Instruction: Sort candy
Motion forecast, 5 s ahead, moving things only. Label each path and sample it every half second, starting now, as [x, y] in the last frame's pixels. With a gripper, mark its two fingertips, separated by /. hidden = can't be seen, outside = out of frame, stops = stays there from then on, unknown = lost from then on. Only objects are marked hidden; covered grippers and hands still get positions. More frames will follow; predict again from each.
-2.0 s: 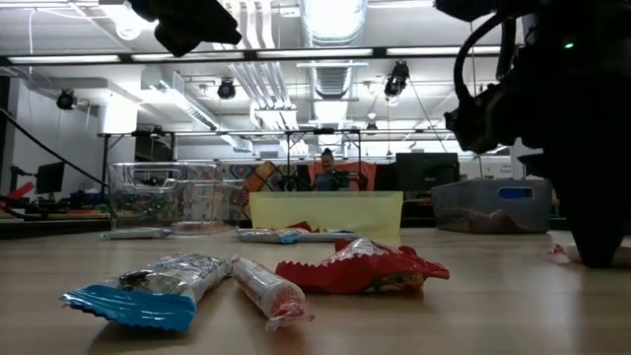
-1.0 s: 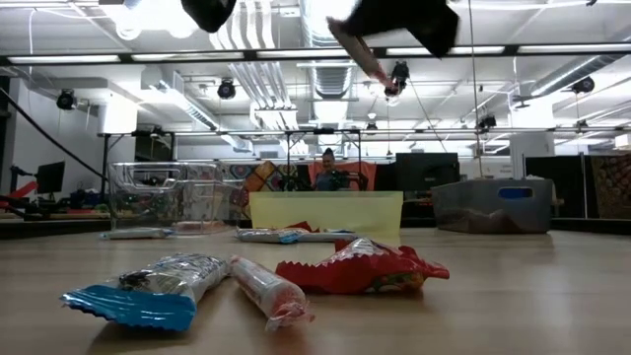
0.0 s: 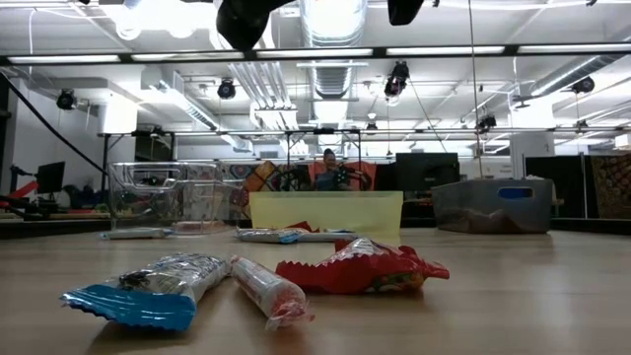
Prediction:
pink candy roll: hidden hidden [212, 76] [179, 152] [183, 195] [183, 215] [182, 225] stops
robot's left gripper: outside outside [206, 95]/[206, 95] [168, 163]/[168, 164] [172, 185]/[171, 186] [170, 213]/[168, 213] [170, 219]/[166, 219] [212, 141]/[212, 137] [251, 65]/[249, 56] [253, 53]/[248, 41] [254, 57]/[250, 45]
robot's right gripper: outside outside outside outside outside/[338, 8] outside/[341, 20] outside/[341, 20] [348, 53]/[359, 74] [356, 153]/[361, 152] [324, 210]/[334, 205] [326, 238]/[337, 233]

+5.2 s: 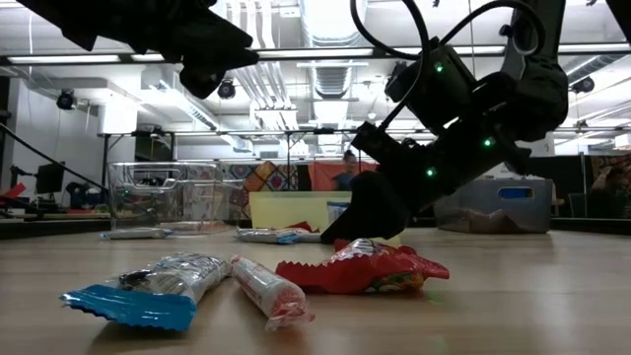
silver and blue candy bar: [323, 237] [323, 237] [321, 233] [331, 150] [348, 161] [332, 190] hidden hidden hidden hidden hidden
robot's left gripper: [255, 58]/[250, 45] [256, 55]/[251, 42] [255, 56]/[251, 43] [262, 35]/[257, 22] [268, 13]/outside [267, 20]/[262, 8] [266, 20]/[261, 7] [266, 20]/[261, 7] [253, 32]/[247, 17] [234, 18]/outside outside
robot's right gripper: [327, 240]/[338, 234] [329, 255]/[336, 250] [327, 230]/[331, 228] [335, 150]/[339, 152] [348, 159]/[354, 161] [322, 188]/[329, 189] [316, 198]/[330, 199] [346, 192]/[349, 192] [375, 131]/[375, 131] [434, 81]/[434, 81] [435, 80]/[435, 80]

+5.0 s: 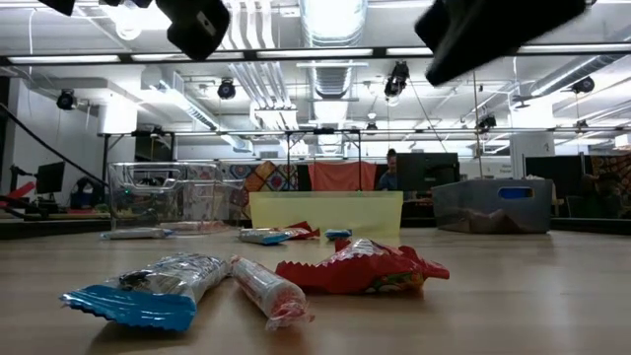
red Skittles packet: [363, 268] [363, 268] [363, 268] [363, 268] [364, 264] [372, 241] [381, 219] [399, 160] [418, 101] [463, 135] [493, 176]
robot's left gripper: outside [309, 80]/[308, 79] [321, 179]/[321, 179] [319, 234]/[319, 234] [322, 231]/[322, 231] [327, 197]/[327, 197] [294, 17]/[294, 17] outside outside outside outside
robot's right gripper: [435, 80]/[435, 80] [480, 144]/[480, 144] [458, 209]/[457, 209] [440, 198]/[422, 206] [402, 240]/[372, 238] [389, 267]/[369, 256] [384, 270]/[373, 263] [397, 172]/[394, 174] [415, 87]/[416, 90] [480, 148]/[484, 148] [508, 183]/[511, 181]

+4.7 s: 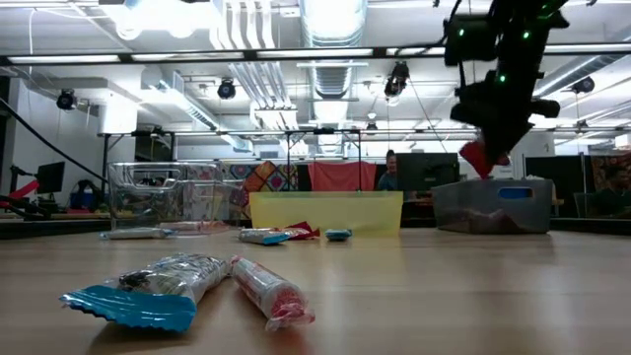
red Skittles packet: [483, 158] [500, 187] [504, 197] [505, 199] [505, 199] [506, 202] [509, 205] [510, 206] [512, 209] [512, 211] [507, 214]
robot's left gripper: outside outside outside [245, 24]/[245, 24] [247, 25]/[247, 25] [246, 26]/[246, 26] [244, 31]/[244, 31] stops
robot's right gripper: [493, 161]/[496, 160] [511, 190]/[514, 188] [499, 191]/[510, 184] [462, 156]/[473, 155] [502, 177]/[502, 177] [504, 189]/[504, 189] [497, 185]/[497, 185] [494, 164]/[495, 164] [518, 190]/[518, 189] [512, 202]/[512, 202] [489, 172]/[490, 172]

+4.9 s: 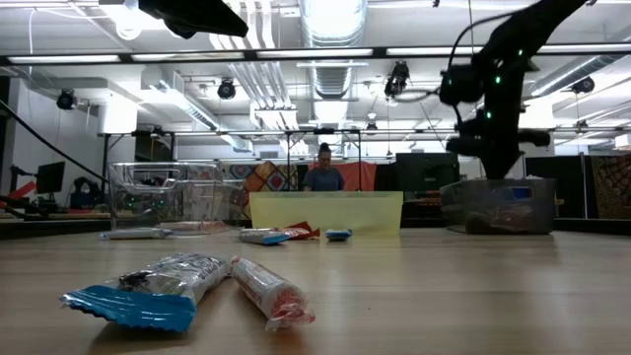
robot's left gripper: [243, 31]/[243, 31] [243, 31]/[243, 31] [246, 26]/[246, 26] [247, 23]/[247, 23] [250, 22]/[250, 22] [253, 17]/[253, 17] [252, 18]/[252, 18] [252, 18]/[252, 18] [252, 18]/[252, 18] [253, 17]/[253, 17] [271, 7]/[271, 7]
robot's right gripper: [494, 186]/[494, 185] [451, 110]/[452, 110] [448, 73]/[448, 73] [587, 100]/[586, 101] outside outside outside outside outside outside [594, 64]/[594, 64]

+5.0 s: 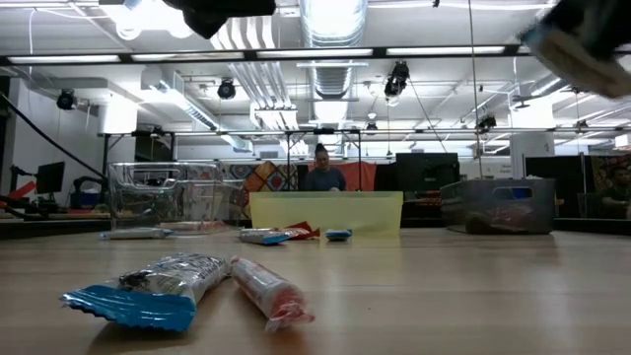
silver and blue candy bar: [582, 61] hidden hidden hidden hidden [446, 10] [357, 20] [299, 24] [294, 25] stops
robot's left gripper: [271, 7]/[271, 7] outside outside outside outside outside outside [286, 8]/[286, 7] [287, 6]/[288, 5] [287, 10]/[287, 9] [287, 12]/[287, 10]
robot's right gripper: [594, 64]/[594, 64] outside outside outside outside outside [388, 13]/[382, 42] [360, 13]/[358, 36] [307, 40]/[312, 58] [294, 38]/[295, 43] [293, 41]/[293, 42]

